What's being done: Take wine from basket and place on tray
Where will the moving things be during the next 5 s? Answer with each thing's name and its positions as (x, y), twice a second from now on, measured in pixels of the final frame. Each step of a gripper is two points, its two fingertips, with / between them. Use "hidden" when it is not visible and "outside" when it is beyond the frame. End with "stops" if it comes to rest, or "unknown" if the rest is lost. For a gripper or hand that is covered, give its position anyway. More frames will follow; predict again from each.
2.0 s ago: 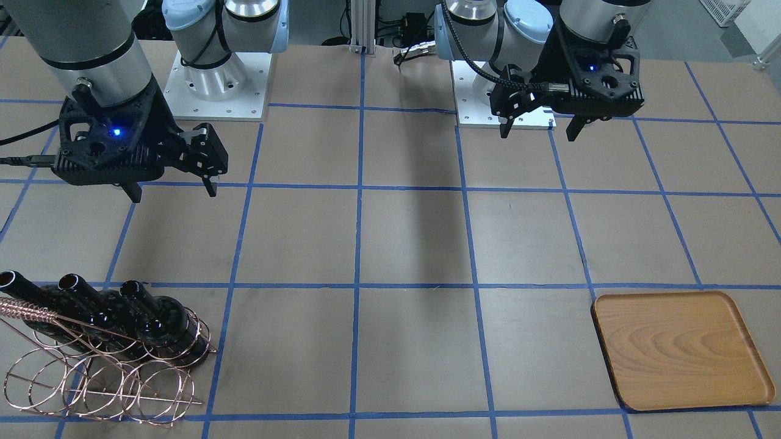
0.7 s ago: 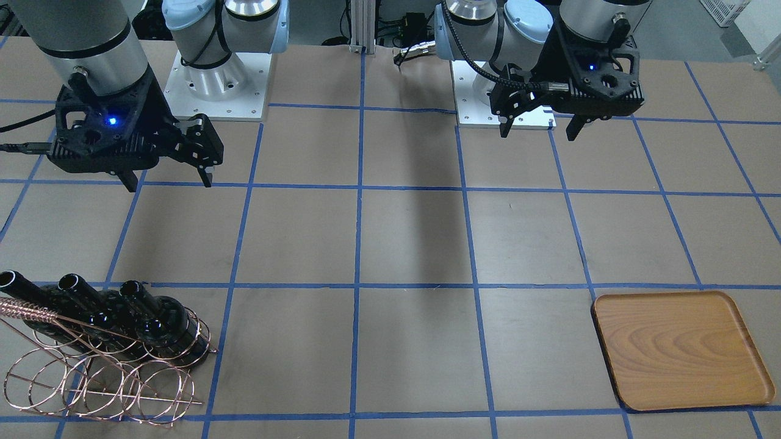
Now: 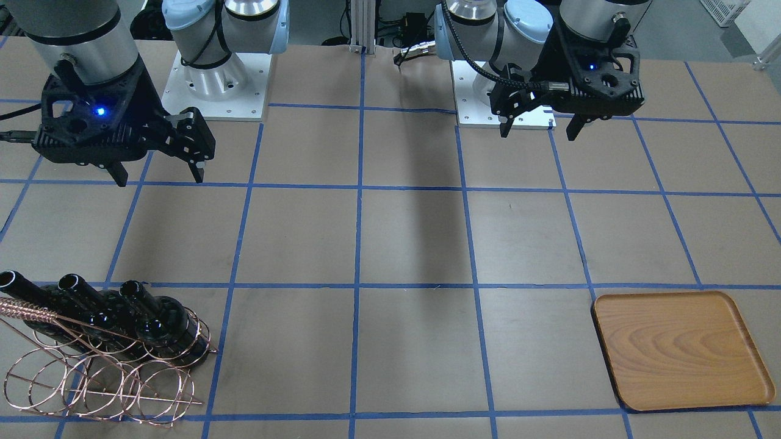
robot's right gripper: (200, 180)/(129, 183) (182, 181)/(110, 182) (149, 190)/(76, 190) (96, 231)/(19, 236) (95, 281)/(33, 286) (106, 298)/(51, 304) (110, 295)/(56, 301) (110, 291)/(71, 296) (108, 288)/(70, 292) (108, 292)/(71, 296) (103, 292)/(76, 295)

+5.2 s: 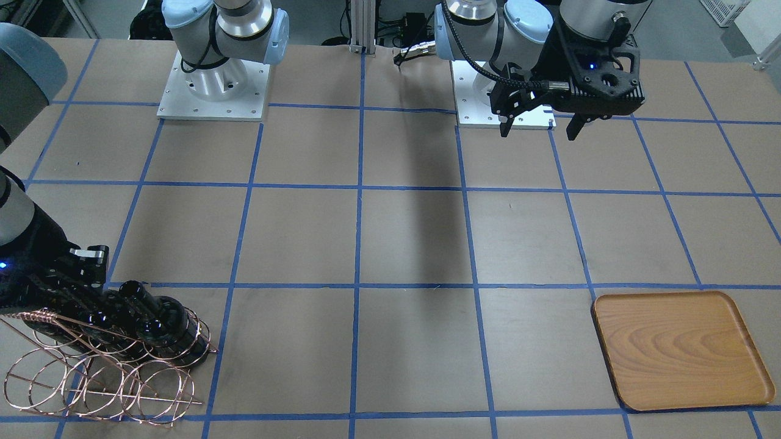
dark wine bottle: (111, 318) (106, 313) (107, 271) (109, 224) (172, 215) (270, 227) (343, 229) (399, 226) (424, 226) (439, 228) (449, 230)
robot's left gripper: (566, 136)/(505, 133) (566, 136)/(506, 133) (566, 136)/(506, 133) (566, 136)/(506, 133) (569, 134)/(508, 130) (583, 131)/(520, 126) (606, 133)/(542, 131) stops
robot's right gripper: (99, 292)/(76, 295) (92, 290)/(68, 292) (74, 240)/(47, 242) (80, 163)/(53, 165) (148, 156)/(123, 158) (263, 181)/(241, 183) (352, 189)/(331, 190) (411, 185)/(393, 186) (449, 192)/(431, 193) (456, 196)/(438, 197) (462, 194)/(444, 194)

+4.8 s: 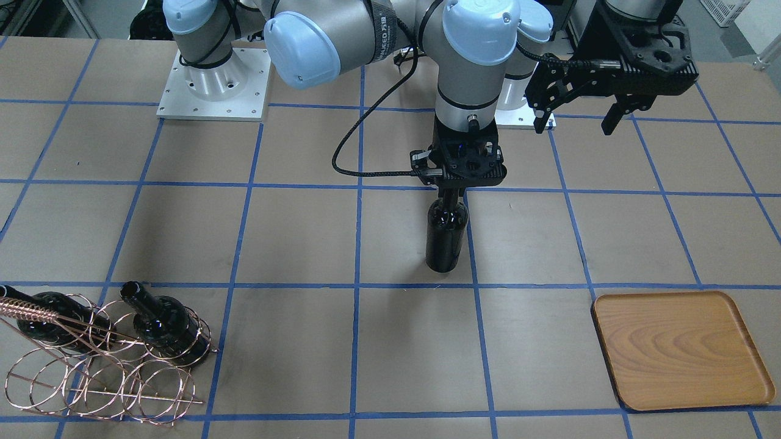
robot's left gripper: (602, 132)/(540, 130) (601, 131)/(539, 130) (600, 131)/(538, 130) (598, 131)/(537, 130) (573, 139)/(514, 141) (503, 161)/(448, 164) (495, 179)/(443, 183) (496, 201)/(445, 206) (492, 204)/(445, 209) (483, 205)/(447, 209) (471, 207)/(452, 208)
robot's right gripper: (459, 194)/(441, 195) (464, 193)/(445, 194) (481, 175)/(428, 178) (438, 177)/(382, 178) (336, 195)/(272, 195) (226, 220)/(156, 224) (200, 219)/(132, 222) (203, 209)/(135, 212) (201, 205)/(134, 208) (200, 203)/(132, 205) (192, 204)/(122, 204)

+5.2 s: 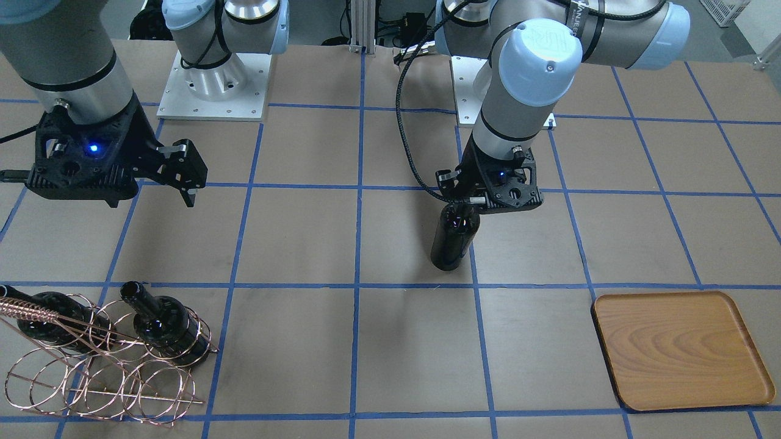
dark wine bottle: (455, 232) (550, 253) (646, 274) (696, 293) (698, 310) (699, 324) stops
robot's left gripper: (475, 205)/(458, 207) (556, 203)/(537, 204) (699, 229)/(679, 229) (753, 286)/(733, 285) (751, 299)/(732, 299) (748, 302)/(730, 301) (761, 301)/(722, 299) (775, 270)/(717, 265) (668, 225)/(604, 221) (555, 164)/(492, 159) (551, 150)/(489, 146)
robot's right gripper: (190, 204)/(121, 204) (187, 203)/(117, 202) (184, 198)/(112, 197) (182, 191)/(109, 190) (183, 188)/(111, 187) (191, 184)/(121, 183) (199, 182)/(132, 181) (208, 177)/(142, 178) (202, 164)/(135, 163) (198, 166)/(131, 162) (200, 173)/(134, 170)

